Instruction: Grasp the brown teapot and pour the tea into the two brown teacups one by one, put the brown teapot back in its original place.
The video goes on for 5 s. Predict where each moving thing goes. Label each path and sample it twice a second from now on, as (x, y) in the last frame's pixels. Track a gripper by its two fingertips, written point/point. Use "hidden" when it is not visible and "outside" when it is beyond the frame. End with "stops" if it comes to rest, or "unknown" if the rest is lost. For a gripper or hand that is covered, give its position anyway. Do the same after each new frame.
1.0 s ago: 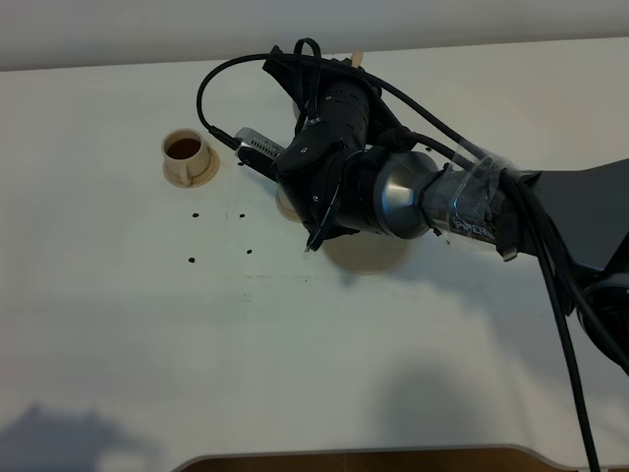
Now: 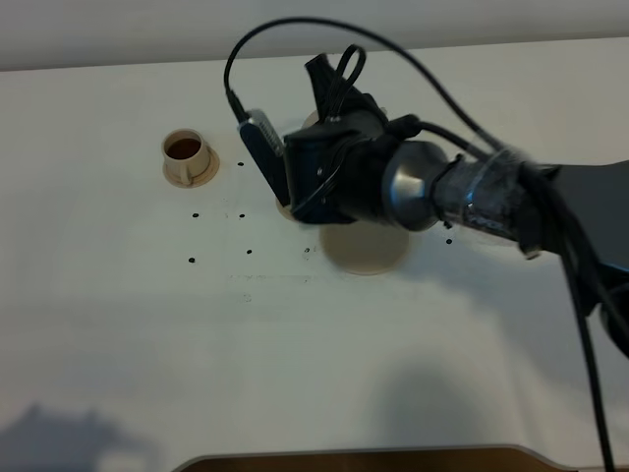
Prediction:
brown teapot: (340, 136) (360, 142) (366, 149) (370, 150) (370, 177) (369, 204) (367, 214) (366, 224) stops
black robot gripper: (368, 124)/(376, 116) (401, 154)/(409, 144) (407, 168)/(415, 159) (409, 171)/(418, 162) (404, 200)/(413, 192) (399, 230)/(408, 222) (397, 241)/(406, 233) (394, 250)/(404, 242) (391, 253)/(406, 241) (391, 256)/(414, 239) (432, 286)/(458, 267)

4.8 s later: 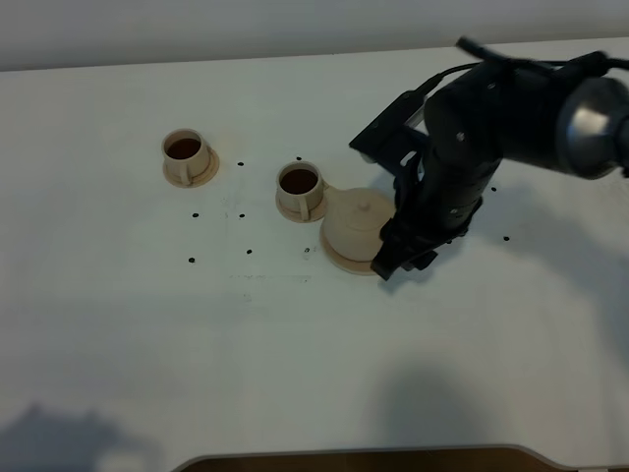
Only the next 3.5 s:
black robot gripper: (396, 258)/(422, 239) (486, 329)/(513, 310) outside outside outside outside outside outside

